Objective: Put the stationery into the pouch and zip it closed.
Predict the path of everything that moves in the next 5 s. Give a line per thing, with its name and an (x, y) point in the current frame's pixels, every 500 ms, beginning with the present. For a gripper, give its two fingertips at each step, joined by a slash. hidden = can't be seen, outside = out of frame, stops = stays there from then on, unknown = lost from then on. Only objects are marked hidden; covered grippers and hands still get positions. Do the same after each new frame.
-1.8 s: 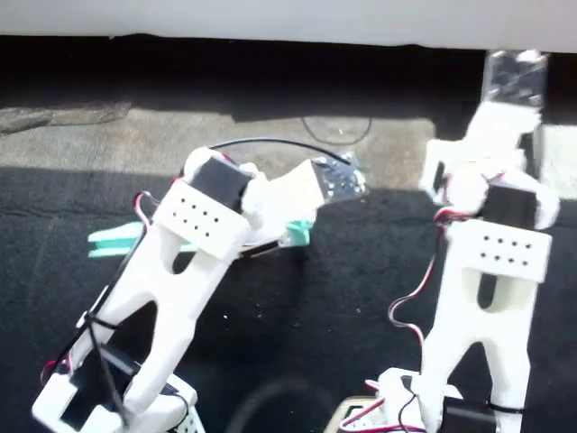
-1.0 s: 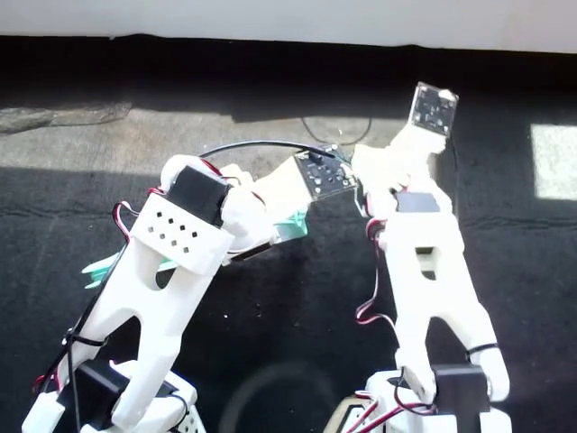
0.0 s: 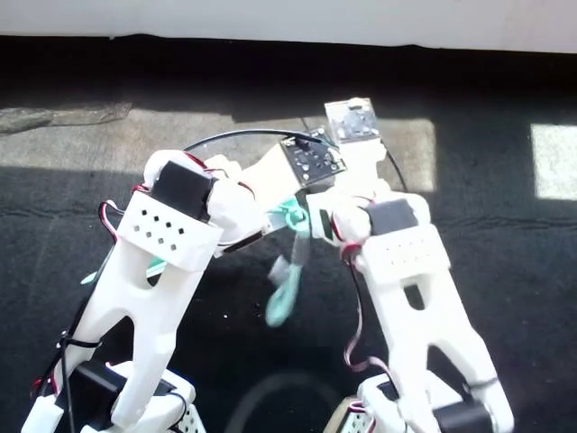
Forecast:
left gripper: (235, 216)/(239, 225) (235, 211)/(239, 219) (234, 206)/(239, 214) (234, 202)/(239, 210) (234, 203)/(239, 211) (232, 205)/(238, 213) (232, 207)/(238, 215) (234, 207)/(239, 215) (235, 207)/(240, 214) (234, 205)/(239, 213) (232, 201)/(237, 208)
right gripper: (328, 210)/(350, 207) (312, 207)/(333, 201) (295, 204)/(317, 196) (282, 202)/(304, 192) (282, 201)/(303, 193) (287, 195)/(303, 188) (296, 185)/(309, 180) (304, 184)/(313, 180) (308, 188)/(314, 185) (311, 194)/(316, 191) (317, 203)/(323, 200)

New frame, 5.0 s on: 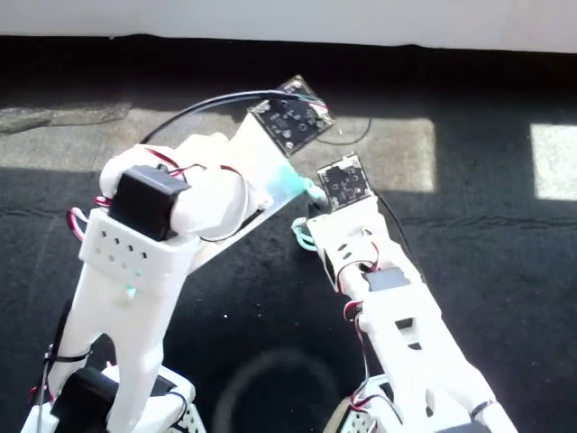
translucent mint zipper pouch: (198, 246) (196, 243) (192, 239) (184, 236) (179, 229) (184, 212) (205, 205) (231, 210) (203, 227) (198, 236) (225, 262)
left gripper: (232, 201)/(237, 208) (226, 197)/(232, 204) (220, 193)/(225, 200) (209, 191)/(214, 199) (200, 188)/(206, 195) (197, 177)/(204, 183) (209, 178)/(216, 184) (225, 185)/(234, 191) (212, 190)/(221, 194) (229, 204)/(237, 210) (265, 229)/(274, 240)
right gripper: (317, 203)/(323, 200) (320, 203)/(325, 200) (323, 204)/(329, 201) (329, 208)/(340, 204) (339, 211)/(354, 207) (361, 206)/(379, 204) (398, 183)/(412, 181) (436, 164)/(443, 163) (444, 165)/(450, 165) (442, 170)/(449, 170) (438, 181)/(444, 181)

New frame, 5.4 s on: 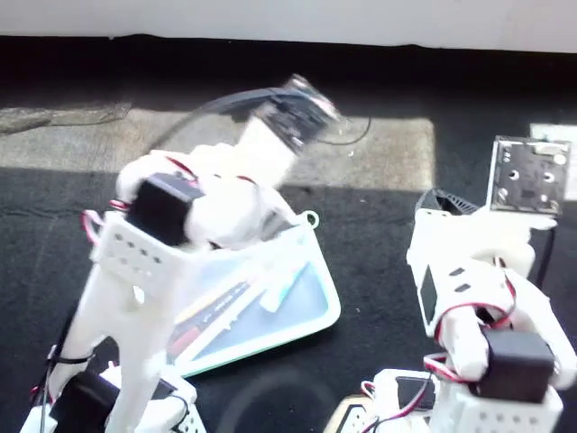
left gripper: (265, 210)/(283, 228) (138, 227)/(160, 233) (137, 303)/(151, 305) (148, 327)/(158, 328) (155, 336)/(163, 337) (159, 341)/(166, 343) stops
right gripper: (431, 189)/(437, 189) (403, 239)/(409, 239) (358, 268)/(364, 267) (350, 287)/(357, 286) (353, 306)/(360, 305) (355, 318)/(362, 317) stops

